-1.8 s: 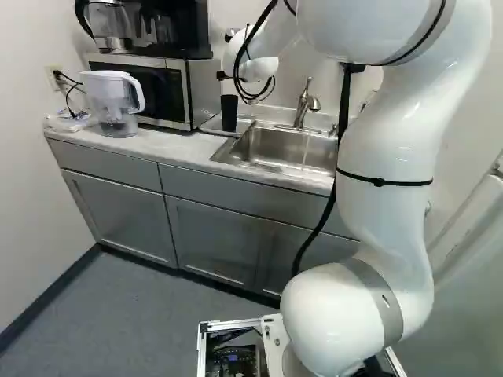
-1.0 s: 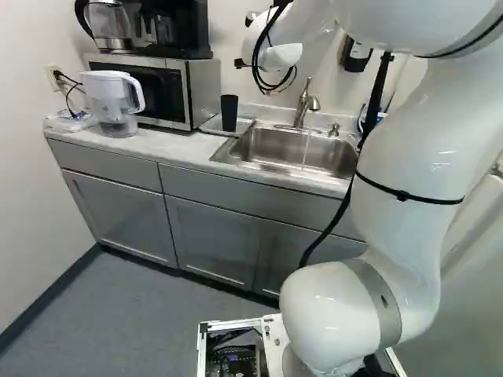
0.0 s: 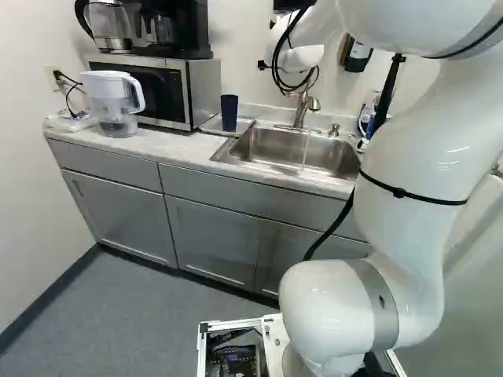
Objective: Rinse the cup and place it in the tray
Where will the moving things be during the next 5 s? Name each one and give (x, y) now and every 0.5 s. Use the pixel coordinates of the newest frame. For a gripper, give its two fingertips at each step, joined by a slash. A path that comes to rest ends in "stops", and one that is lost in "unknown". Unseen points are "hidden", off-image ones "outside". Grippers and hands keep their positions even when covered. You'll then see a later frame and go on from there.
black robot gripper: (260, 65)/(305, 71) (268, 67)/(311, 72) (274, 68)/(315, 73) (275, 68)/(317, 74) (275, 69)/(317, 75) (276, 72)/(317, 77) (276, 76)/(319, 80) (276, 79)/(320, 82) (276, 80)/(321, 84) (275, 76)/(320, 80) (269, 72)/(315, 77)

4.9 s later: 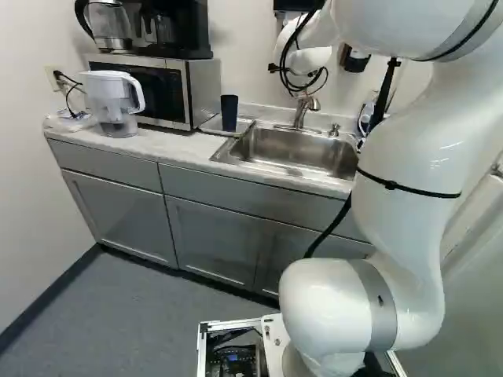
black robot gripper: (270, 71)/(316, 75) (265, 77)/(312, 81) (260, 84)/(307, 87) (261, 95)/(309, 97) (266, 107)/(314, 109) (274, 110)/(322, 113) stops

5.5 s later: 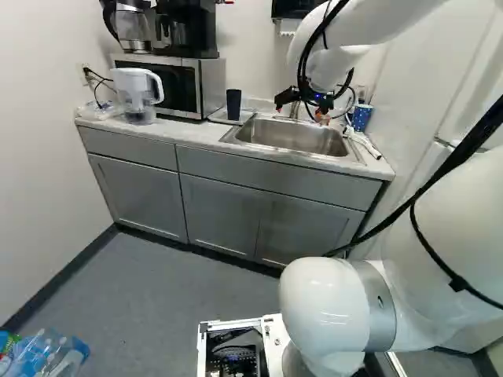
black robot gripper: (278, 111)/(326, 114) (278, 111)/(326, 114) (278, 111)/(326, 114) (278, 112)/(326, 115) (275, 117)/(326, 121) (270, 128)/(325, 134) (265, 140)/(323, 146) (261, 151)/(322, 158) (259, 159)/(323, 167) (257, 167)/(324, 177) (256, 172)/(325, 182)

